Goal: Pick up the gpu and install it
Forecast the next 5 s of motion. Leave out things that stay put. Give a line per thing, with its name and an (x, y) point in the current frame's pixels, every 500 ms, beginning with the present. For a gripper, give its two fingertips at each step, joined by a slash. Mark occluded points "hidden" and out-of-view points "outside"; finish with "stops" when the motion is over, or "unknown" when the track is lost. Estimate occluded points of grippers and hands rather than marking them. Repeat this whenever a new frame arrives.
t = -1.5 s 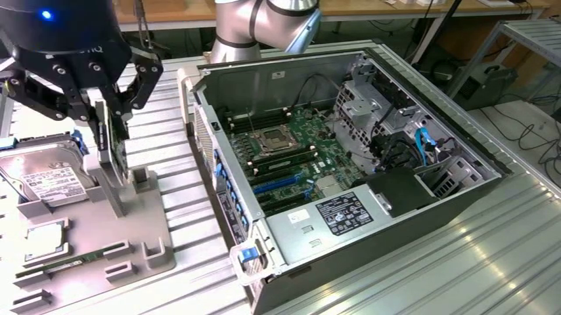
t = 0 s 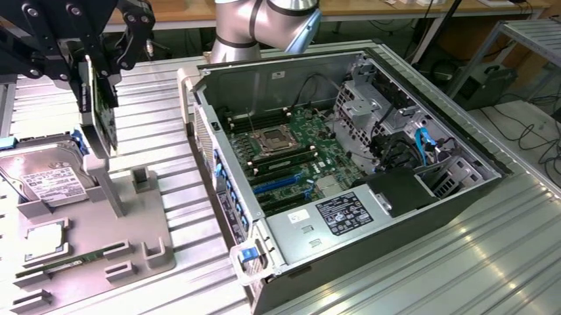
graphics card: (99, 108) (101, 107) (104, 106) (106, 105) (109, 104) (112, 103) (116, 103) (119, 102) (122, 102) (125, 101) (127, 101)
gripper: (111, 103)/(91, 105) (113, 102)/(93, 105) (117, 102)/(97, 104) (119, 102)/(100, 104) (122, 101)/(103, 104) (125, 101)/(106, 103) (128, 100)/(109, 103) (131, 100)/(112, 103) (134, 100)/(115, 102) (136, 100)/(118, 102) (140, 99)/(121, 102)

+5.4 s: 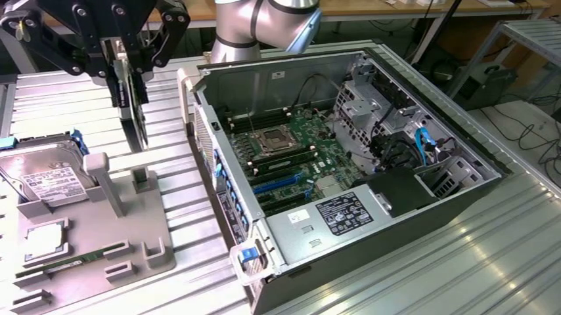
graphics card: (130, 101) (134, 100) (138, 99) (141, 98) (145, 98) (149, 97) (153, 96) (156, 96) (159, 95) (163, 94) (168, 94)
gripper: (142, 99)/(124, 101) (145, 98)/(127, 101) (149, 98)/(131, 100) (152, 98)/(134, 100) (155, 97)/(137, 100) (159, 97)/(141, 99) (161, 96)/(144, 99) (164, 96)/(147, 98) (168, 96)/(151, 98) (171, 95)/(154, 98) (175, 95)/(158, 97)

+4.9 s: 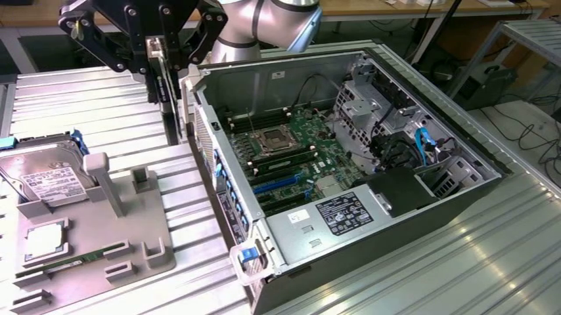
graphics card: (167, 94) (171, 93) (175, 92) (180, 92) (184, 91) (188, 90) (192, 90) (196, 89) (199, 89) (203, 88) (208, 88)
gripper: (174, 95)/(157, 97) (178, 94)/(161, 97) (182, 94)/(166, 96) (187, 93)/(170, 96) (190, 93)/(174, 95) (194, 93)/(177, 95) (197, 93)/(181, 95) (200, 92)/(184, 94) (203, 92)/(188, 94) (207, 92)/(191, 94) (211, 91)/(196, 93)

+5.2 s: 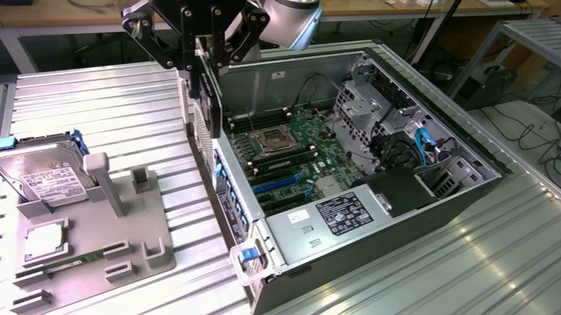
graphics card: (209, 88) (214, 87) (218, 86) (222, 86) (225, 86) (230, 85) (236, 84) (242, 83) (246, 83) (250, 82) (252, 81)
gripper: (213, 91)/(197, 93) (216, 91)/(201, 93) (220, 90)/(205, 92) (224, 90)/(209, 92) (227, 89)/(213, 91) (233, 89)/(218, 91) (237, 88)/(223, 90) (242, 87)/(228, 89) (247, 87)/(233, 89) (250, 87)/(236, 89) (253, 86)/(239, 88)

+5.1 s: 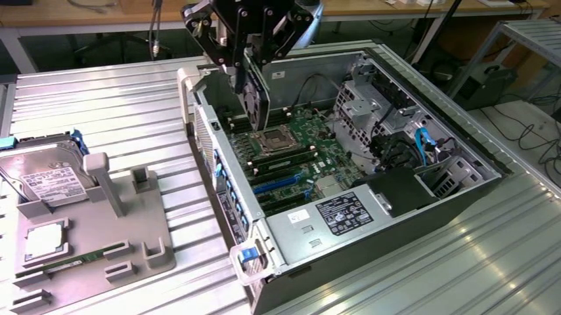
graphics card: (252, 81) (256, 81) (260, 80) (263, 80) (268, 79) (273, 79) (277, 78) (281, 78) (285, 77) (289, 77) (298, 76)
gripper: (253, 86)/(240, 88) (256, 86)/(243, 88) (259, 86)/(246, 87) (263, 85)/(250, 87) (268, 85)/(255, 86) (273, 84)/(260, 86) (277, 84)/(264, 86) (280, 84)/(268, 85) (283, 83)/(271, 85) (287, 83)/(275, 85) (295, 82)/(283, 84)

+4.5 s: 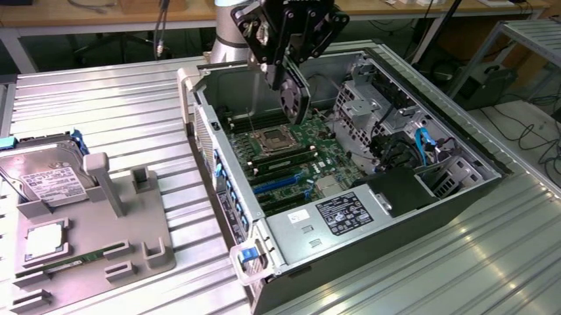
graphics card: (289, 77) (298, 76) (307, 75) (315, 74) (321, 73) (328, 72) (335, 71) (343, 70) stops
gripper: (287, 83)/(275, 85) (295, 82)/(283, 84) (303, 81)/(292, 83) (313, 80)/(302, 82) (320, 79)/(309, 81) (326, 79)/(315, 80) (333, 78)/(323, 80) (340, 77)/(330, 79) stops

